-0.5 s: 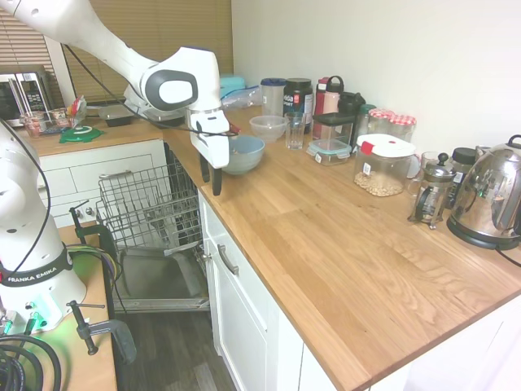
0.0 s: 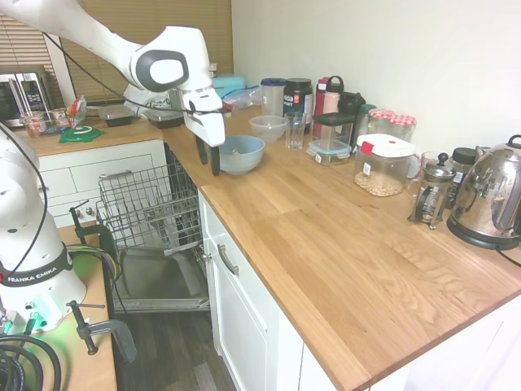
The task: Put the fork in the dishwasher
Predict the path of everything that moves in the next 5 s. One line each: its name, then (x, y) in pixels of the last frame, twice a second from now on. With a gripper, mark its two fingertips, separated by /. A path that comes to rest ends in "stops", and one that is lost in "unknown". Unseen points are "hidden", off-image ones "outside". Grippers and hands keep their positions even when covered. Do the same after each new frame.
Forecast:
metal fork: (239, 156) (239, 156) (239, 156) (239, 157) (239, 158) (239, 159) (239, 159) (239, 157) (225, 143) (181, 124) (146, 141)
gripper: (218, 176)/(208, 165) (213, 127)/(201, 121) (232, 130)/(216, 123) (248, 144)/(232, 137) (245, 155)/(228, 148) (240, 155)/(225, 150) (241, 161)/(233, 158) (238, 158)/(236, 157) (236, 144)/(236, 144) (187, 123)/(186, 123) (140, 141)/(139, 141)

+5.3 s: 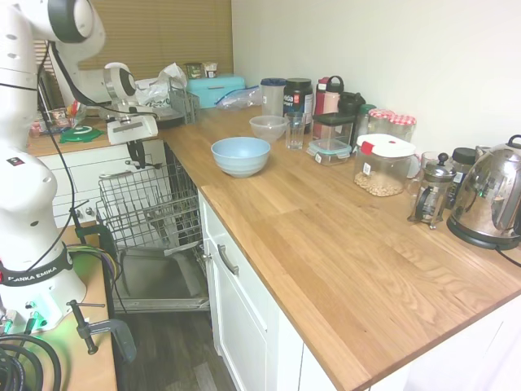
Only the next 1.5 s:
metal fork: (143, 165) (155, 188) (158, 198) (159, 205)
gripper: (142, 164)/(142, 164) (154, 193)/(154, 193) (159, 188)/(156, 189) (163, 163)/(154, 164)

